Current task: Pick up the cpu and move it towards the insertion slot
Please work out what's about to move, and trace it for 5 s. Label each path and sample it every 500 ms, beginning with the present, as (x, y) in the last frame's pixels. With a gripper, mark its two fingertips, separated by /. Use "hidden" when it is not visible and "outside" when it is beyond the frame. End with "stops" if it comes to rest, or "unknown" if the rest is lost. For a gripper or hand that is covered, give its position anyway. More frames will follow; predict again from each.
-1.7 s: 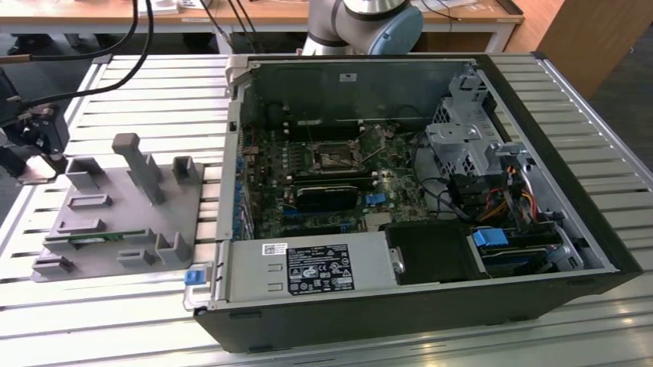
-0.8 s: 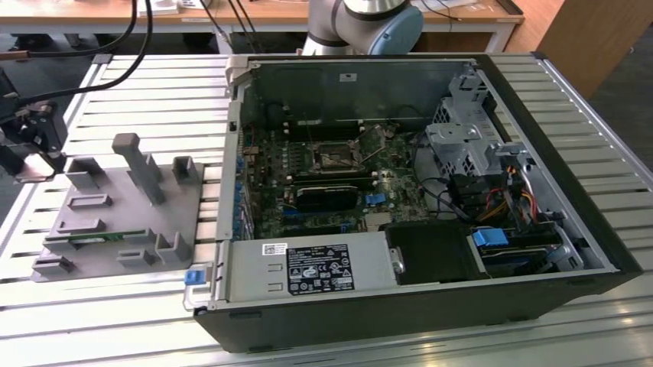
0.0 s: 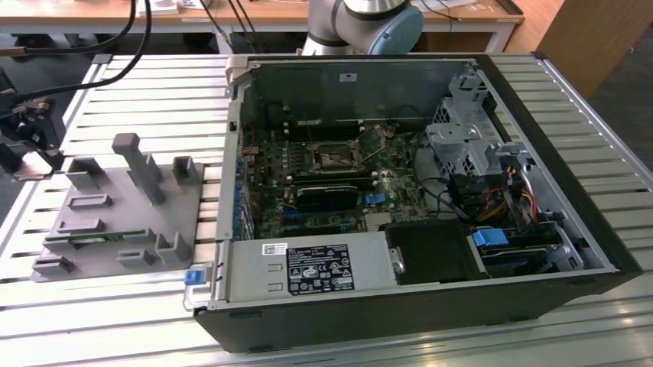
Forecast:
square silver CPU: (34, 165) (31, 163) (29, 161) (25, 157) (21, 153) (17, 149) (14, 147) (12, 144) (10, 142) (8, 139) (5, 137)
gripper: (56, 164)/(18, 167) (54, 162)/(16, 165) (52, 160)/(14, 162) (49, 157)/(11, 159) (45, 152)/(5, 154) (40, 147)/(0, 149) (37, 144)/outside (36, 142)/outside (33, 139)/outside (31, 136)/outside (30, 135)/outside

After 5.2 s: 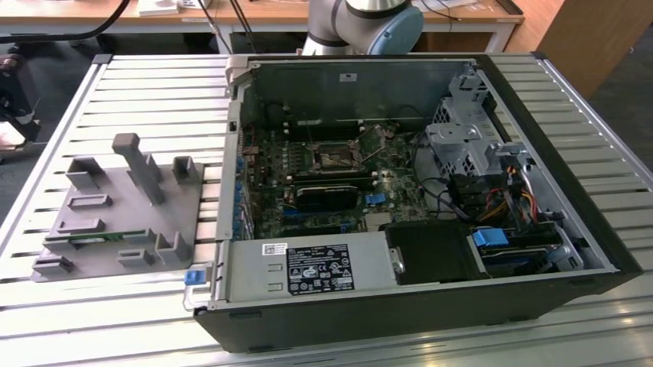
square silver CPU: (4, 136) (2, 133) (0, 131) (0, 128) (0, 126) (0, 124) (0, 123) (0, 121) (0, 120) stops
gripper: (29, 134)/outside (27, 132)/outside (24, 129)/outside (22, 126)/outside (20, 124)/outside (18, 122)/outside (17, 120)/outside (15, 118)/outside stops

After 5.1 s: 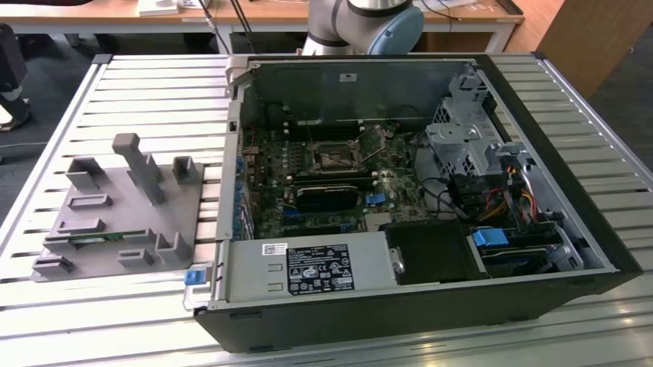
square silver CPU: (0, 114) (0, 110) (1, 107) (3, 105) (9, 105) (15, 105) (22, 104) (28, 103) (34, 103) (41, 102) (47, 101)
gripper: (17, 113)/outside (12, 106)/outside (17, 104)/outside (26, 103)/outside (34, 103)/outside (41, 102)/outside (48, 102)/(2, 103) (55, 101)/(9, 102) (61, 101)/(15, 102) (67, 100)/(21, 101) (74, 100)/(29, 101)

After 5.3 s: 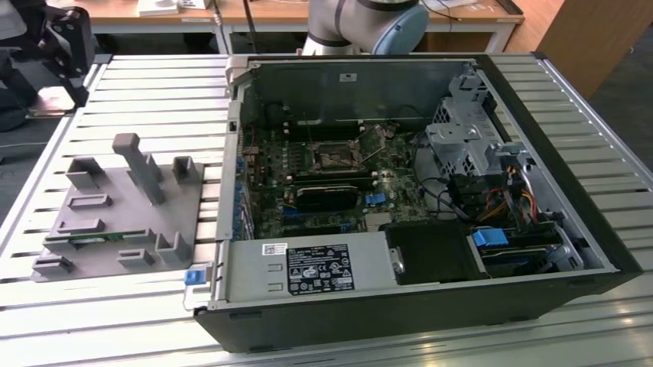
square silver CPU: (51, 101) (57, 101) (62, 100) (68, 100) (73, 100) (79, 99) (84, 99) (89, 99) (95, 99) (102, 98) (110, 98)
gripper: (78, 100)/(33, 101) (84, 99)/(39, 100) (89, 99)/(44, 100) (93, 99)/(48, 100) (98, 99)/(53, 99) (103, 99)/(58, 99) (108, 98)/(64, 99) (114, 98)/(70, 98) (119, 98)/(75, 98) (125, 97)/(81, 98) (131, 97)/(87, 97)

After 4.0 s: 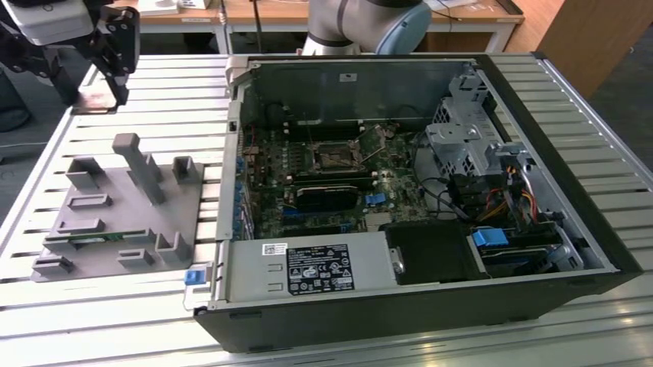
square silver CPU: (95, 99) (102, 98) (110, 98) (117, 97) (125, 97) (132, 97) (140, 97) (147, 96) (155, 96) (163, 95) (171, 95)
gripper: (119, 98)/(75, 98) (125, 97)/(81, 98) (131, 97)/(87, 97) (139, 97)/(95, 97) (147, 96)/(104, 96) (156, 96)/(112, 96) (164, 96)/(121, 95) (171, 95)/(128, 95) (178, 95)/(136, 95) (186, 95)/(144, 94) (194, 95)/(152, 94)

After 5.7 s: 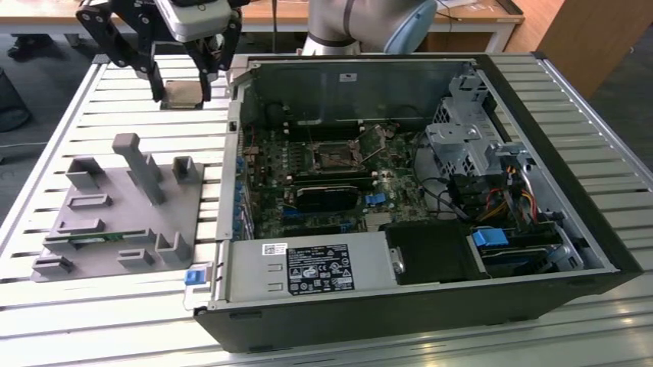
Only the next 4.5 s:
square silver CPU: (182, 95) (188, 94) (195, 94) (202, 93) (210, 93) (217, 93) (224, 92) (232, 92) (241, 92) (254, 91)
gripper: (204, 94)/(163, 93) (210, 94)/(169, 93) (217, 94)/(176, 93) (224, 94)/(183, 92) (232, 93)/(191, 92) (239, 93)/(199, 91) (246, 93)/(206, 91) (253, 92)/(213, 90) (262, 92)/(223, 90) (273, 92)/(234, 90)

